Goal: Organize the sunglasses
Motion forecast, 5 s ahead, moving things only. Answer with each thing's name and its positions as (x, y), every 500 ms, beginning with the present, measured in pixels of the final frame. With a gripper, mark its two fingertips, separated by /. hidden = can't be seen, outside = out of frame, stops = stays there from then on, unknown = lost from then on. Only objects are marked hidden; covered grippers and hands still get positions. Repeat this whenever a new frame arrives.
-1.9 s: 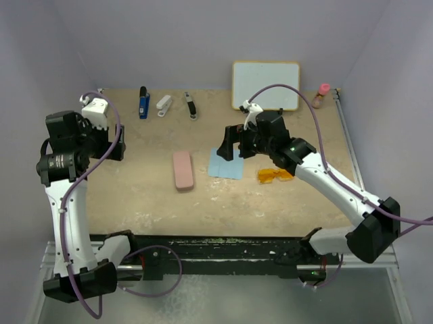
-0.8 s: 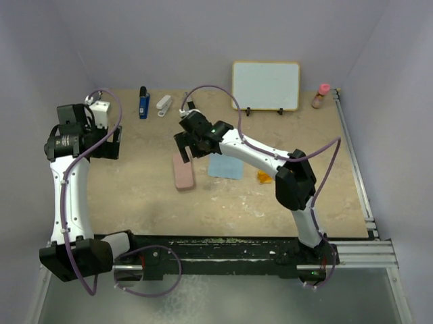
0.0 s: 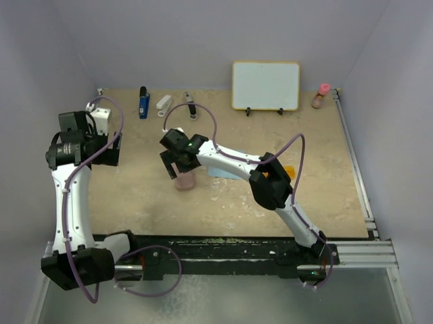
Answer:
pink glasses case: (183, 170) (183, 170) (176, 173) stops
robot's left gripper: (87, 154)/(115, 158) (87, 158)/(115, 162) (91, 155)/(119, 160) (105, 147)/(129, 159) (156, 143)/(167, 161) (157, 149)/(172, 164) (161, 153)/(176, 167) (168, 160)/(181, 174) (169, 160)/(182, 175) (170, 163)/(183, 178) (169, 164)/(183, 178)
robot's right gripper: (176, 175)/(196, 165) (173, 190)/(193, 181) (144, 195)/(164, 188) (177, 182)/(199, 175) (244, 158)/(269, 156) (256, 150)/(282, 150) (245, 148)/(269, 147) (247, 151)/(270, 149) stops

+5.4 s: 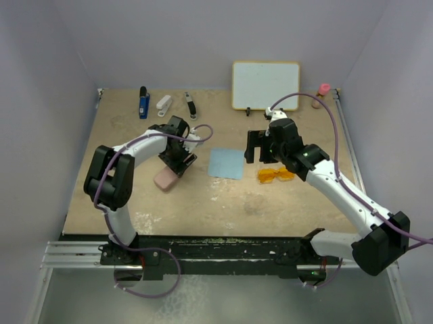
pink glasses case: (173, 171) (182, 157) (192, 144) (197, 146) (196, 148) (195, 149) (194, 150) (193, 149) (192, 149) (191, 151) (191, 155)
robot's left gripper: (171, 166)/(181, 176) (176, 162)/(185, 171) (189, 128)/(196, 138) (197, 137)/(198, 148) (196, 138)/(196, 151) (194, 141)/(194, 154) (194, 141)/(193, 154) (193, 141)/(193, 154) (190, 141)/(189, 155) (186, 141)/(184, 152) (187, 144)/(183, 153)
robot's right gripper: (246, 154)/(269, 153) (244, 156)/(266, 154) (231, 149)/(246, 137) (224, 149)/(235, 132) (213, 153)/(215, 136) (210, 144)/(208, 123) (199, 149)/(197, 128) (194, 146)/(193, 133) (192, 146)/(190, 132) (193, 147)/(184, 135) (196, 149)/(186, 139)

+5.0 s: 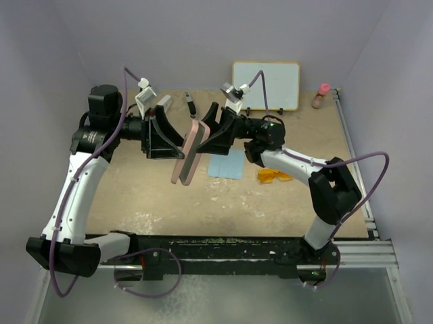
pink glasses case: (190, 153) (193, 158) (192, 150) (190, 146) (187, 143) (185, 141) (183, 138) (182, 138) (179, 140) (178, 143) (182, 144)
robot's left gripper: (187, 143)/(184, 153) (184, 147)/(183, 149) (180, 144)/(180, 165) (182, 144)/(182, 163) (182, 144)/(184, 157) (184, 144)/(183, 155) (183, 144)/(178, 155) (177, 139)/(175, 151) (175, 142)/(172, 156) (175, 143)/(171, 159) (174, 137)/(175, 149)
robot's right gripper: (195, 149)/(186, 139) (201, 159)/(191, 147) (195, 144)/(191, 130) (192, 143)/(188, 130) (186, 140)/(182, 128) (186, 137)/(180, 126) (192, 139)/(182, 126) (188, 131)/(175, 122) (181, 137)/(167, 127) (178, 141)/(163, 130) (180, 140)/(168, 130)

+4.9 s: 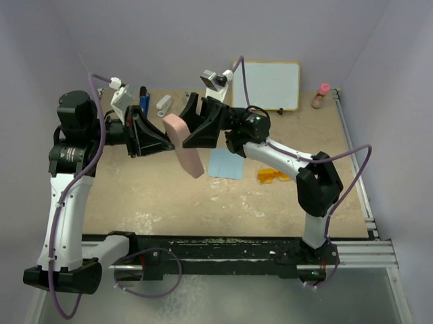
pink glasses case: (183, 146) (179, 134) (176, 122) (176, 122) (174, 124) (169, 123) (167, 124) (172, 123) (184, 137) (217, 205) (201, 205)
robot's left gripper: (174, 143)/(174, 146) (172, 134)/(174, 156) (164, 127)/(175, 147) (169, 125)/(179, 143) (171, 123)/(179, 140) (171, 119)/(179, 135) (172, 121)/(177, 132) (176, 124)/(177, 134) (173, 122)/(169, 132) (166, 141)/(166, 141) (170, 115)/(174, 122)
robot's right gripper: (181, 141)/(167, 131) (174, 132)/(167, 120) (166, 114)/(165, 107) (169, 114)/(163, 108) (169, 115)/(162, 108) (160, 115)/(154, 108) (162, 115)/(153, 107) (174, 113)/(161, 108) (180, 100)/(165, 101) (169, 125)/(169, 125) (202, 102)/(202, 102)

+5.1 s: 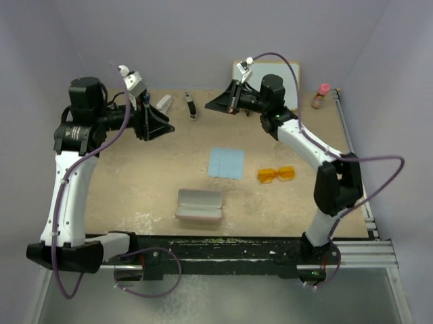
pink glasses case: (200, 205) (200, 205) (200, 205) (200, 205) (200, 205) (199, 203) (193, 187) (170, 164) (153, 153) (155, 160) (154, 156)
robot's left gripper: (170, 119)/(174, 127) (191, 161)/(194, 173) (194, 169)/(197, 184) (201, 176)/(203, 191) (204, 183)/(205, 198) (203, 194)/(204, 196) (193, 173)/(194, 176) (166, 144)/(166, 146) (149, 141)/(149, 143) (150, 146)/(151, 149) (147, 142)/(152, 152)
robot's right gripper: (205, 105)/(205, 105) (239, 148)/(246, 147) (247, 161)/(257, 159) (247, 171)/(257, 169) (248, 173)/(258, 170) (247, 174)/(257, 171) (247, 175)/(257, 172) (245, 172)/(254, 170) (241, 164)/(251, 163) (238, 161)/(249, 159) (238, 155)/(251, 153)

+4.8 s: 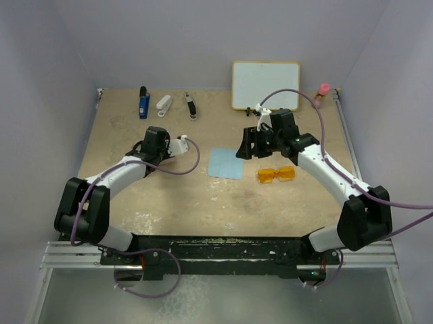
robot's left gripper: (148, 143)/(152, 153) (146, 135)/(151, 143) (154, 147)/(154, 147) (159, 164)/(159, 164) (156, 165)/(156, 165) (155, 139)/(165, 148) (184, 127)/(192, 136) (188, 121)/(198, 129) (180, 110)/(192, 118) (175, 111)/(186, 119) (175, 115)/(187, 124)

